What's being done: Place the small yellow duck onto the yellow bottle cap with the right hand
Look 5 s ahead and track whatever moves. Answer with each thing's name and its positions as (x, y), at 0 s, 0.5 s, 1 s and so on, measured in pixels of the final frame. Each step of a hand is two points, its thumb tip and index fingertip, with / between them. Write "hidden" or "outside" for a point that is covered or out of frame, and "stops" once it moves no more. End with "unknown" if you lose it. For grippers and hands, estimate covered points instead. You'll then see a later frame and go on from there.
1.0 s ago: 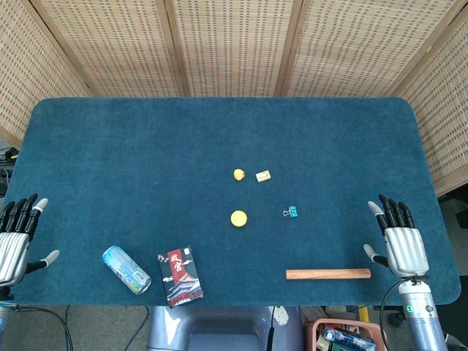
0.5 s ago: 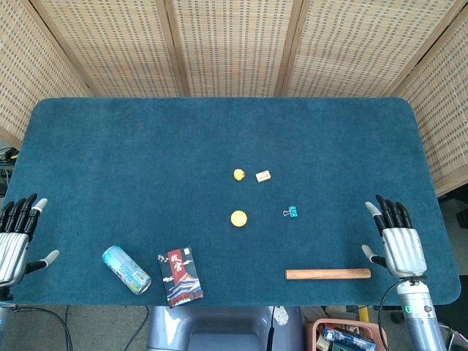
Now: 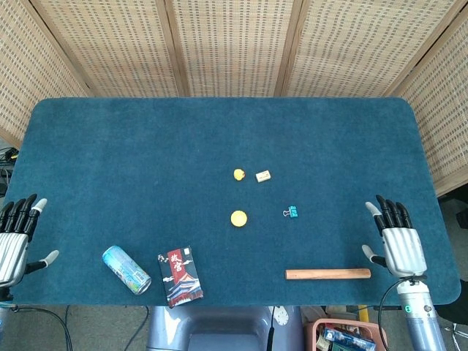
left robot hand: (58, 252)/(45, 200) (56, 250)/(42, 198) (50, 247)/(35, 195) (50, 246)/(35, 194) (48, 244)/(31, 192) (46, 243)/(28, 191) (44, 242)/(27, 191) (45, 241)/(29, 190) (46, 241)/(30, 190) (47, 241)/(31, 190) (51, 243)/(35, 191)
right robot hand: (363, 246)/(366, 203) (351, 234)/(353, 191) (290, 203)/(283, 166) (257, 190)/(248, 159) (245, 187)/(237, 159) (239, 185)/(231, 159) (241, 184)/(233, 160) (242, 184)/(235, 164) (242, 184)/(236, 169) (240, 184)/(234, 169) (236, 187)/(228, 172)

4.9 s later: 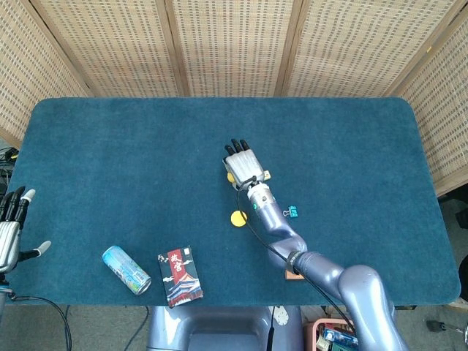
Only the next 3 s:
small yellow duck: (233, 176) (237, 200) (239, 216) stops
left robot hand: (50, 242)/(34, 190) (56, 246)/(43, 194) (59, 249)/(47, 197) (58, 248)/(46, 196) (57, 248)/(44, 196) stops
right robot hand: (235, 184)/(227, 168) (240, 207)/(232, 193) (243, 222)/(234, 209) (241, 224)/(233, 210) (240, 225)/(229, 206) (248, 223)/(232, 192) (260, 218)/(244, 181)

